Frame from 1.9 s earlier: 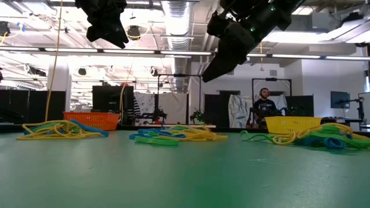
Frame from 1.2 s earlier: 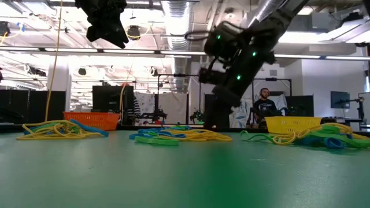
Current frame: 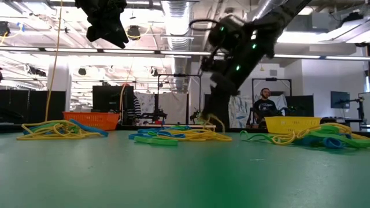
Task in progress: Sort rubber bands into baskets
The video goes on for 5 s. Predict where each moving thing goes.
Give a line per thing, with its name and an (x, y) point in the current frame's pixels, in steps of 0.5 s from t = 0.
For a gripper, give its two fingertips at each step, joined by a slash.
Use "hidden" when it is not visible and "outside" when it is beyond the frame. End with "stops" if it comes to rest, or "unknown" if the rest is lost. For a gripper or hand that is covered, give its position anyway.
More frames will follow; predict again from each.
yellow rubber band: (212, 124) (246, 94) (264, 102) (283, 110) (294, 116) hidden hidden hidden hidden hidden hidden
robot's right gripper: (203, 114)/(203, 114) (242, 81)/(242, 81) (278, 87)/(279, 87) (291, 103)/(291, 103) (289, 113)/(290, 113) (284, 113)/(290, 111) (261, 101)/(265, 102) (223, 83)/(224, 86) (203, 124)/(203, 124) (198, 127)/(199, 127) (198, 130)/(199, 130)

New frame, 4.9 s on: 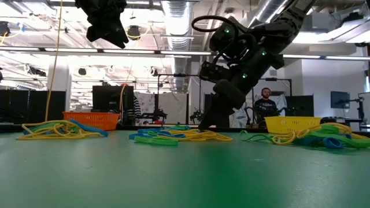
yellow rubber band: (205, 136) (208, 136) (208, 136) (208, 136) (208, 136) (208, 136) (207, 130) (204, 120) (199, 108) (206, 90) (234, 69)
yellow rubber band: (209, 137) (209, 137) (209, 137) (209, 137) (209, 137) (209, 137) (207, 137) (203, 135) (199, 132) (206, 117) (255, 120)
robot's right gripper: (200, 129)/(201, 129) (197, 134)/(198, 133) (201, 129)/(201, 129) (200, 129)/(201, 129) (198, 135)/(199, 134) (200, 135)/(200, 135) (192, 123)/(193, 123) (185, 96)/(185, 95) (191, 76)/(191, 76) (216, 52)/(216, 52) (219, 28)/(220, 28)

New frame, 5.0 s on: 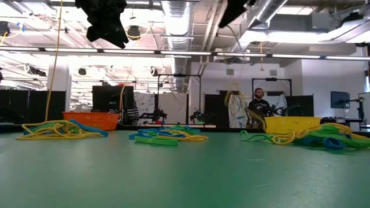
yellow rubber band: (234, 69) (221, 72) (209, 75) (196, 79) (188, 83) (205, 94) (217, 99) (217, 115) (211, 137) stops
yellow rubber band: (255, 120) (254, 125) (254, 130) (253, 135) (253, 135) (253, 135) (253, 135) (252, 135) stops
robot's right gripper: (219, 28)/(220, 28) (208, 28)/(208, 28) (187, 57)/(187, 58) (185, 32)/(185, 32) (190, 45)/(190, 46) (198, 48)/(198, 48) (217, 59)/(217, 59) (225, 60)/(225, 61) (233, 55)/(228, 60) (195, 87)/(195, 88) (198, 134)/(199, 132)

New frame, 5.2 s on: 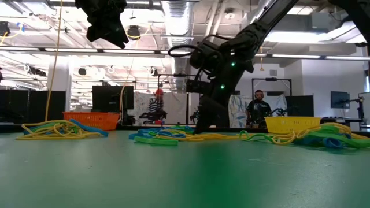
yellow rubber band: (211, 137) (209, 129) (206, 122) (208, 90) (207, 53) (238, 79) (260, 87) (281, 94) (291, 101) (291, 106) (292, 111)
yellow rubber band: (250, 135) (243, 135) (237, 135) (227, 130) (214, 136) stops
robot's right gripper: (195, 136)/(197, 134) (199, 145)/(199, 144) (199, 123)/(199, 123) (201, 47)/(201, 47) (212, 18)/(212, 18) (235, 49)/(235, 49) (259, 66)/(259, 66) (283, 72)/(283, 72) (286, 81)/(286, 81) (286, 93)/(286, 93) (285, 94)/(286, 94)

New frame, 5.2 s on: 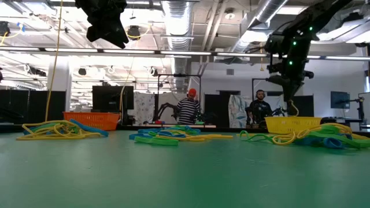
robot's left gripper: (124, 48)/(127, 44) (124, 48)/(127, 44) (124, 48)/(127, 44) (124, 48)/(127, 44) (126, 47)/(126, 46) (125, 47)/(126, 46) (129, 45)/(131, 42) (135, 60)/(136, 58) (140, 103)/(134, 100) (154, 130)/(145, 132) (156, 144)/(151, 146)
robot's right gripper: (286, 101)/(287, 101) (283, 106)/(286, 105) (280, 105)/(286, 103) (266, 105)/(270, 104) (255, 101)/(256, 102) (249, 82)/(246, 85) (245, 71)/(241, 75) (258, 100)/(250, 101) (255, 94)/(246, 95) (255, 94)/(246, 95) (253, 91)/(244, 93)

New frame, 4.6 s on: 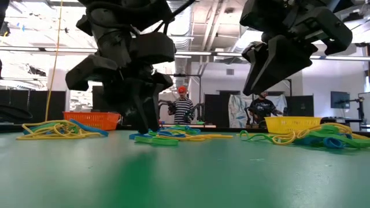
green rubber band: (156, 141) (159, 141) (145, 114) (131, 86) (113, 82) (102, 98) hidden hidden hidden hidden hidden
robot's left gripper: (155, 134)/(146, 136) (156, 144)/(154, 145) (156, 113)/(156, 113) (141, 62)/(141, 62) (111, 84)/(111, 84) (97, 111)/(97, 111) (93, 112)/(96, 114) (105, 91)/(109, 92) (122, 64)/(124, 61) (141, 56)/(141, 54) (147, 54)/(146, 53)
robot's right gripper: (253, 93)/(244, 94) (254, 92)/(245, 93) (253, 92)/(244, 93) (253, 91)/(244, 93) (253, 91)/(244, 93) (253, 91)/(244, 93) (256, 90)/(247, 92) (247, 85)/(239, 87) (217, 81)/(214, 83) (196, 90)/(197, 91) (182, 125)/(186, 124)

